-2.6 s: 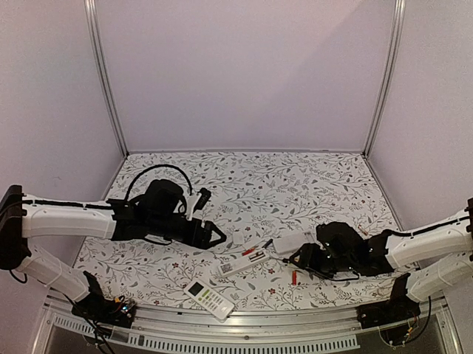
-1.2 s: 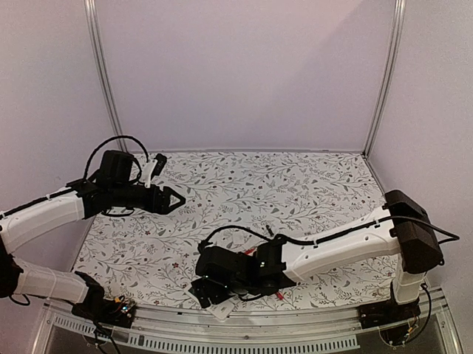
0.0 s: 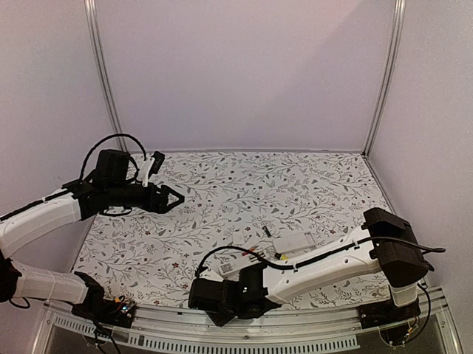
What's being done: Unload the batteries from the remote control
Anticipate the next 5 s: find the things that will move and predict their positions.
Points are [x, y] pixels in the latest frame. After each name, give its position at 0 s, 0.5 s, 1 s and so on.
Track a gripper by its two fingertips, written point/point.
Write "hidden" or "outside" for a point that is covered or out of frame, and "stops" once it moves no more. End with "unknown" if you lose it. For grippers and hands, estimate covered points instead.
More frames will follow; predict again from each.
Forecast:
white battery cover: hidden hidden hidden hidden hidden hidden hidden [225, 236] [229, 234] [234, 235] [236, 243]
robot's left gripper: [168, 195]/[183, 199] [170, 185]/[181, 189] [185, 199]/[189, 197] [200, 207]/[201, 204] [204, 202]/[203, 198] [202, 204]/[203, 197] [196, 207]/[200, 197] [196, 208]/[200, 198] [190, 207]/[195, 196] [201, 217]/[205, 213] [204, 214]/[204, 214]
robot's right gripper: [211, 309]/[228, 297] [221, 259]/[235, 254] [225, 239]/[233, 236] [225, 237]/[228, 235] [226, 239]/[227, 237] [224, 233]/[230, 230] [220, 239]/[239, 226] [220, 238]/[228, 232] [233, 237]/[235, 235] [228, 236]/[230, 235] [231, 242]/[232, 241]

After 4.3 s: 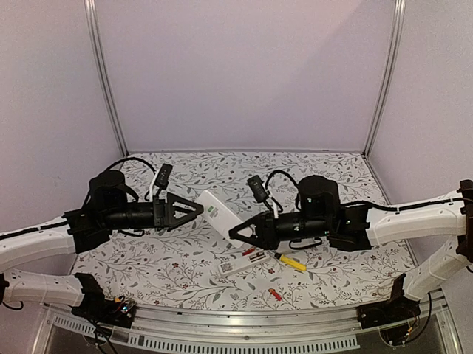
white remote control with display: [221, 218] [222, 226] [220, 226] [214, 215] stops
white battery cover: [234, 232] [235, 240] [235, 239] [231, 225] stops
robot's left gripper: [196, 215]/[203, 209] [204, 213]/[203, 212] [204, 217]/[204, 217] [196, 205]/[196, 204] stops
robot's right gripper: [231, 233]/[232, 232] [229, 240]/[230, 240] [239, 245]/[239, 244] [248, 245]/[253, 244] [230, 221]/[238, 223] [233, 223]/[236, 225] [242, 231]/[249, 233] [238, 229]/[249, 231] [231, 213]/[241, 215] [231, 219]/[238, 221] [235, 220]/[238, 221]

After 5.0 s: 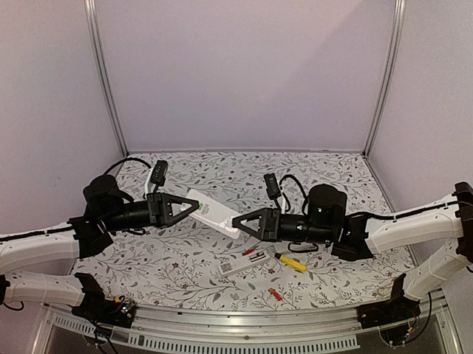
white remote control with display: [214, 214] [214, 216] [215, 219] [216, 222] [216, 224] [215, 227] [215, 227] [215, 227] [214, 225] [209, 224] [205, 224]
white battery cover: [230, 225] [230, 228] [232, 231] [233, 234] [232, 237] [230, 242] [231, 241] [232, 240] [231, 238] [225, 236] [219, 235]
robot's left gripper: [198, 205]/[198, 204] [198, 205]/[198, 204] [199, 206]/[199, 205] [200, 210]/[200, 210] [200, 211]/[200, 211] [201, 215]/[201, 214] [201, 218]/[200, 217] [199, 216]/[199, 215] [199, 214]/[199, 213] [195, 215]/[197, 214] [191, 215]/[192, 214]
robot's right gripper: [235, 221]/[238, 222] [231, 225]/[238, 226] [230, 225]/[233, 226] [237, 233]/[238, 233] [235, 235]/[240, 233] [231, 241]/[232, 240] [233, 245]/[234, 245] [241, 255]/[243, 255] [242, 256]/[247, 257] [228, 235]/[242, 242] [214, 238]/[232, 247]

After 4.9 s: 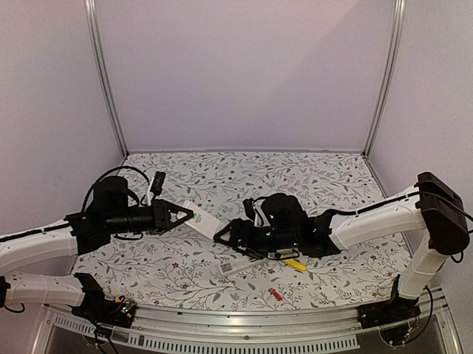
white remote control with display: [205, 224] [203, 226] [202, 229] [202, 227] [202, 226] [201, 226] [200, 230] [196, 229] [195, 252] [196, 262] [196, 271]
white battery cover: [220, 235] [216, 236] [216, 240] [217, 237] [218, 235] [219, 235] [219, 237] [229, 239] [250, 233] [245, 241] [239, 249]
robot's left gripper: [191, 215]/[192, 214] [188, 217]/[190, 216] [187, 221]/[189, 220] [189, 221]/[191, 220] [189, 218]/[190, 217] [187, 220]/[189, 219] [187, 224]/[189, 223] [180, 222]/[181, 220] [182, 242]/[183, 241] [185, 265]/[186, 263] [186, 263]/[191, 260]
robot's right gripper: [215, 238]/[233, 247] [213, 237]/[227, 245] [218, 242]/[233, 248] [218, 242]/[233, 250] [214, 237]/[222, 242] [217, 239]/[221, 242] [222, 240]/[223, 241] [235, 243]/[236, 244] [249, 232]/[249, 232] [250, 230]/[253, 231] [249, 230]/[263, 233]

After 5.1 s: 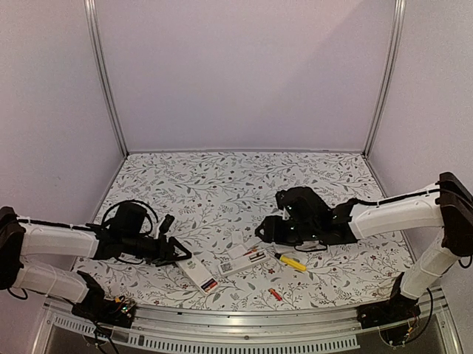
yellow-handled screwdriver: [288, 260] [288, 260] [288, 260] [288, 261] [282, 260] [250, 249] [235, 247] [232, 238] [226, 224] [224, 221] [228, 224]
robot's left gripper: [182, 259]/[191, 255] [163, 241]/[181, 235] [163, 238]/[180, 232] [163, 238]/[180, 231] [166, 235]/[181, 229] [201, 221]/[206, 221] [213, 225]/[213, 225] [207, 215]/[207, 215] [198, 207]/[198, 206] [196, 204]/[195, 204] [195, 203]/[195, 203]
robot's right gripper: [257, 231]/[272, 234] [288, 251]/[303, 250] [291, 262]/[305, 259] [288, 267]/[298, 263] [287, 269]/[291, 268] [257, 259]/[259, 258] [242, 259]/[243, 258] [241, 245]/[250, 238] [235, 229]/[242, 229] [227, 220]/[231, 221] [221, 218]/[222, 218]

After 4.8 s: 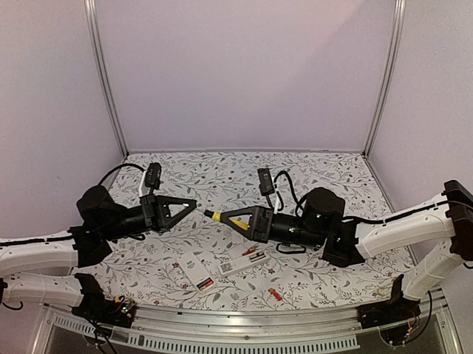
yellow-handled screwdriver: [224, 219] [237, 234] [240, 264] [237, 278] [236, 280] [234, 282] [233, 284] [231, 285] [232, 283] [234, 280] [236, 291]
robot's left gripper: [195, 203]/[195, 203] [194, 218]/[199, 210] [174, 253]/[196, 249] [171, 260]/[196, 260] [178, 261]/[202, 263] [180, 260]/[202, 263] [184, 257]/[203, 260] [187, 256]/[203, 259] [190, 258]/[206, 260] stops
robot's right gripper: [221, 217]/[223, 218] [232, 227]/[234, 227] [238, 271]/[242, 270] [234, 275]/[238, 274] [233, 280]/[237, 279] [232, 282]/[236, 280] [230, 284]/[234, 282] [228, 286]/[231, 284] [218, 283]/[222, 282] [230, 281]/[233, 280] [235, 292]/[239, 291]

